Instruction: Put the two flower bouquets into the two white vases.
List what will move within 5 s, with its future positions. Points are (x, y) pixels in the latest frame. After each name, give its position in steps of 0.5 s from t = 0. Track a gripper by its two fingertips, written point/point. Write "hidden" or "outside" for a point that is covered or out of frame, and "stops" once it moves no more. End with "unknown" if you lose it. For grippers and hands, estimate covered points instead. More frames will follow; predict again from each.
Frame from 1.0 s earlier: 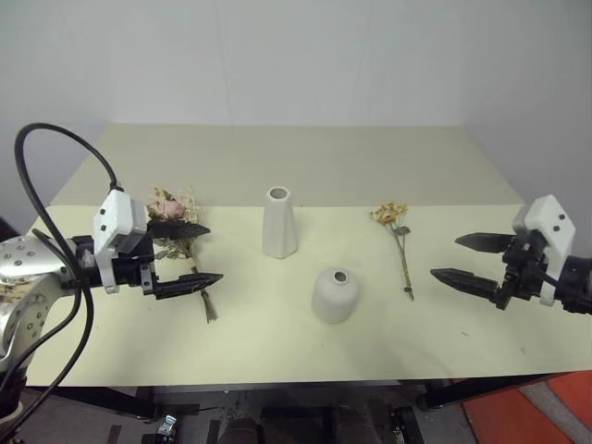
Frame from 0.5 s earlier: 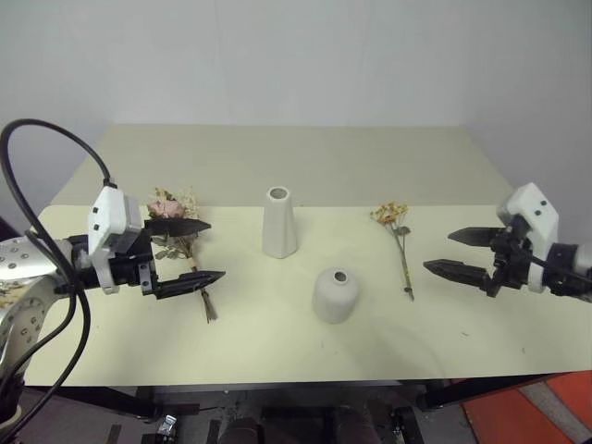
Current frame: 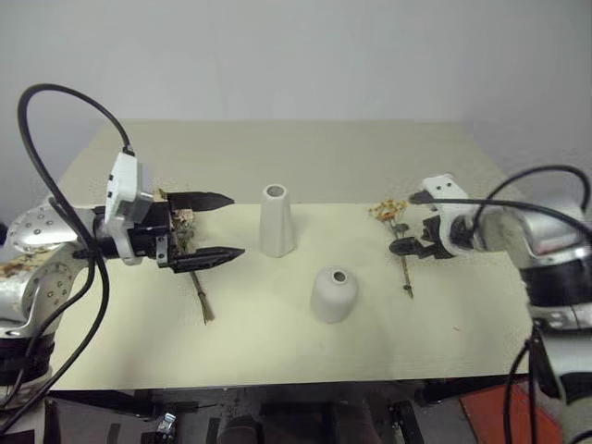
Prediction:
yellow and orange flower bouquet: (395, 236) (395, 235) (396, 228) (401, 159) (359, 123) (339, 148) (338, 165) (341, 167) (343, 173) (337, 179) (329, 211)
left gripper: (235, 202)/(245, 250) (234, 204)/(245, 253) (231, 205)/(242, 254) (234, 213)/(243, 261) (240, 221)/(247, 268) (240, 221)/(246, 268) (238, 221)/(244, 268) (238, 219)/(243, 266) (238, 216)/(244, 265) (238, 216)/(244, 265) (223, 227)/(236, 265)
right gripper: (409, 199)/(389, 247) (393, 224)/(388, 246) (396, 228)/(400, 239) (396, 193)/(393, 196) (354, 182)/(349, 185) (335, 201)/(330, 204) (334, 210)/(329, 213) (336, 211)/(331, 214) (338, 214)/(333, 216) (334, 216)/(329, 219) (352, 233)/(336, 248)

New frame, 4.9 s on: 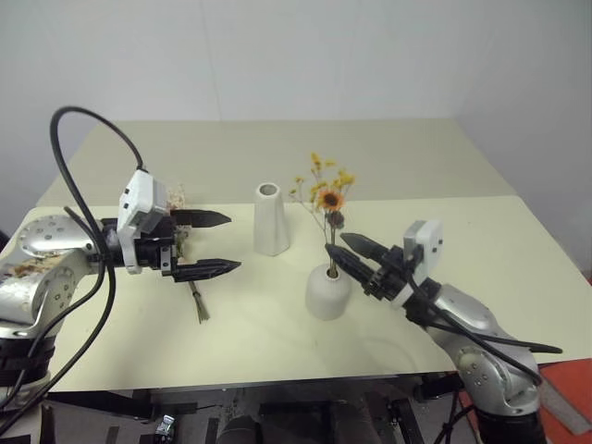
yellow and orange flower bouquet: (328, 211) (332, 214) (332, 214) (339, 215) stops
pink rose bouquet: (176, 238) (179, 239) (180, 239) (199, 190) (260, 97) (296, 48) (296, 57) (295, 65) (295, 74) (297, 94) (296, 123)
left gripper: (232, 220)/(241, 263) (185, 254)/(216, 272) (179, 260)/(202, 265) (186, 219)/(195, 218) (254, 138)/(261, 140) (297, 97)/(303, 100) (295, 108)/(301, 111) (293, 119)/(300, 121) (292, 129)/(299, 132) (284, 146)/(295, 151) (247, 165)/(270, 187)
right gripper: (340, 235)/(325, 245) (400, 223)/(379, 261) (401, 208)/(386, 251) (415, 210)/(400, 250) (437, 204)/(419, 238) (452, 202)/(432, 232) (452, 203)/(431, 233) (452, 204)/(431, 234) (451, 203)/(430, 233) stops

